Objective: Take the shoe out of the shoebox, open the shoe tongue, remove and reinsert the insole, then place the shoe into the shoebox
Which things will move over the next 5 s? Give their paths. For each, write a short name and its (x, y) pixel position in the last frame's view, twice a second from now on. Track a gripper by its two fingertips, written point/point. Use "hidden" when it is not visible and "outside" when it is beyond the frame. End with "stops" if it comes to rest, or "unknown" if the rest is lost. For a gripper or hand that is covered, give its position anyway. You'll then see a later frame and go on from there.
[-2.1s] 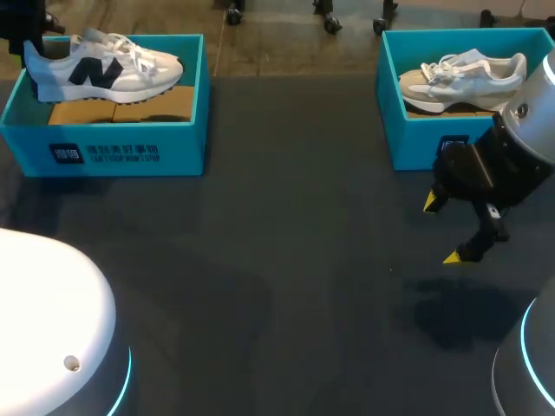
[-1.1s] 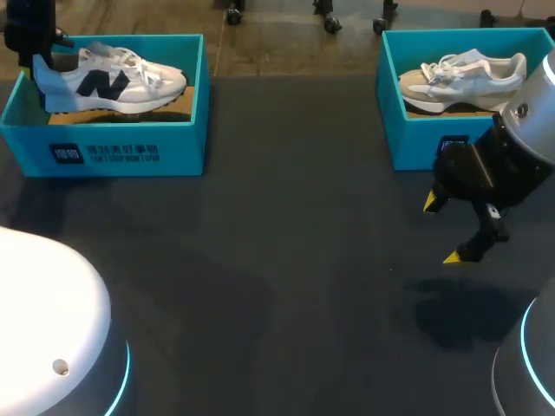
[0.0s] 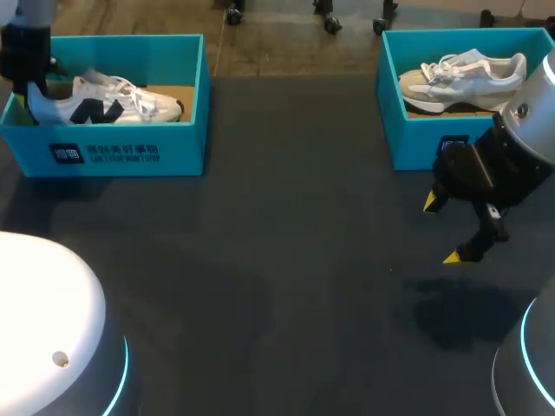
white sneaker with black logo: (104, 106) (110, 114) (114, 117) (116, 120) stops
robot's left gripper: (34, 108)/(27, 106) (41, 115)/(34, 113) (45, 120)/(39, 119) (50, 125)/(43, 124) (52, 127)/(46, 126) (67, 125)/(36, 120) (65, 102)/(22, 98) (42, 85)/outside stops
robot's right gripper: (449, 262)/(431, 215) (449, 262)/(431, 215) (449, 262)/(431, 215) (449, 262)/(431, 215) (449, 262)/(431, 215) (449, 262)/(431, 215) (449, 262)/(431, 215) (449, 262)/(431, 215) (460, 237)/(450, 191) (467, 168)/(473, 133) (470, 149)/(480, 120)

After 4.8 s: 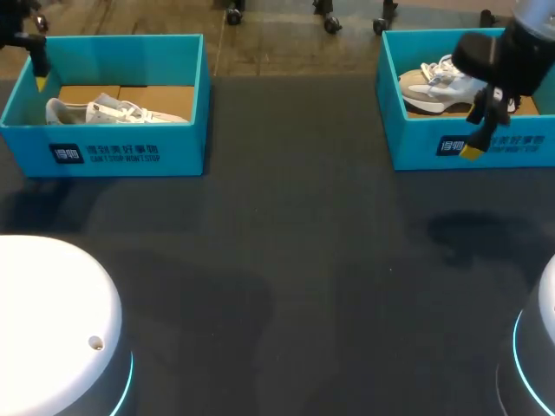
robot's right gripper: (466, 158)/(471, 126) (484, 107)/(507, 84) (488, 83)/(524, 72) (495, 52)/(538, 49) (496, 43)/(540, 37) (495, 43)/(537, 38) (499, 46)/(540, 41) (498, 55)/(538, 48) (498, 63)/(538, 56) (503, 74)/(542, 67) (503, 79)/(535, 75)

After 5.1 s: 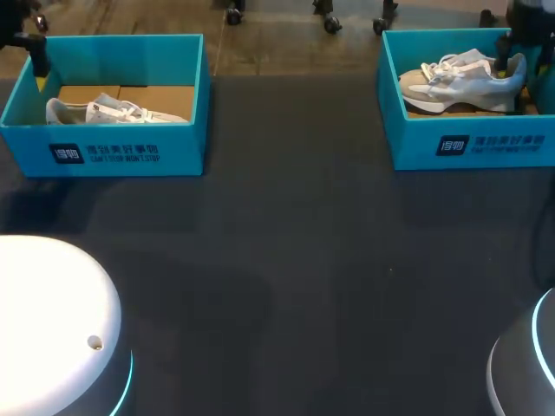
beige and white sneaker: (464, 83) (464, 83) (463, 83) (465, 75) (472, 52) (463, 26) (445, 3) (415, 27) (404, 77) (381, 119) (371, 138)
robot's right gripper: (504, 80)/(535, 76) (505, 88)/(530, 85) (514, 89)/(521, 89) (518, 85)/(524, 84) (534, 59)/(541, 59) (540, 23)/(547, 22) (517, 6)/(525, 5) (491, 32)/(500, 31) (484, 80)/(494, 78) (461, 126)/(470, 125) (455, 139)/(464, 137)

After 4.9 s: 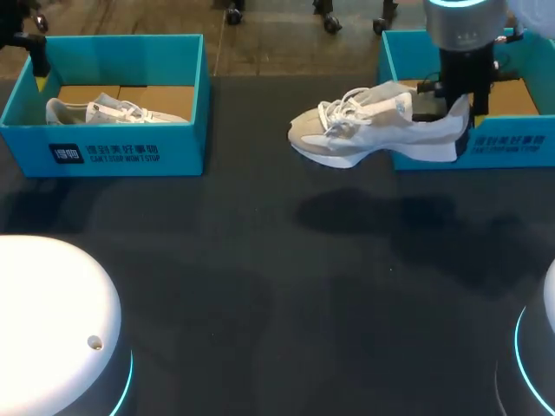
beige and white sneaker: (380, 127) (334, 178) (311, 196) (294, 220) (278, 247) (272, 260) (273, 262) stops
robot's right gripper: (461, 129)/(470, 128) (412, 177)/(420, 176) (387, 193)/(395, 192) (367, 230)/(375, 230) (353, 246)/(361, 245) (350, 259)/(358, 258) (351, 263)/(359, 262) (336, 259)/(368, 257) (335, 233)/(383, 230) (355, 224)/(401, 219) (374, 233)/(412, 217)

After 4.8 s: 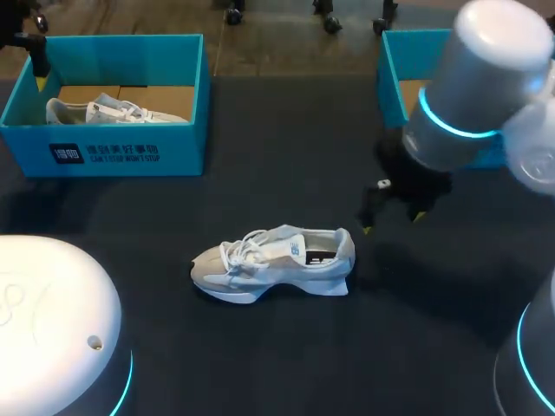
robot's right gripper: (367, 230)/(409, 218) (388, 237)/(417, 213) (403, 249)/(410, 211) (415, 258)/(412, 216) (409, 268)/(406, 229) (396, 271)/(392, 233) (386, 270)/(381, 234) (360, 275)/(356, 238) (351, 280)/(346, 241) (344, 280)/(338, 242) (337, 282)/(333, 242)

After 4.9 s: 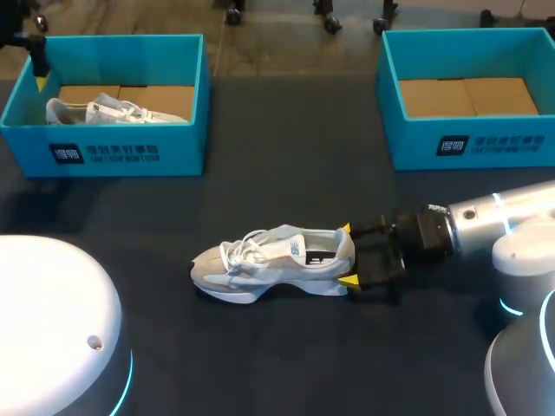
robot's left gripper: (38, 88)/outside (38, 88)/outside (38, 88)/outside (38, 88)/outside (38, 88)/outside (38, 88)/outside (46, 91)/outside (51, 92)/outside (83, 113)/(43, 136) (91, 128)/(73, 152) (92, 131)/(102, 153)
robot's right gripper: (338, 281)/(334, 242) (333, 282)/(329, 243) (327, 284)/(323, 245) (324, 287)/(321, 248) stops

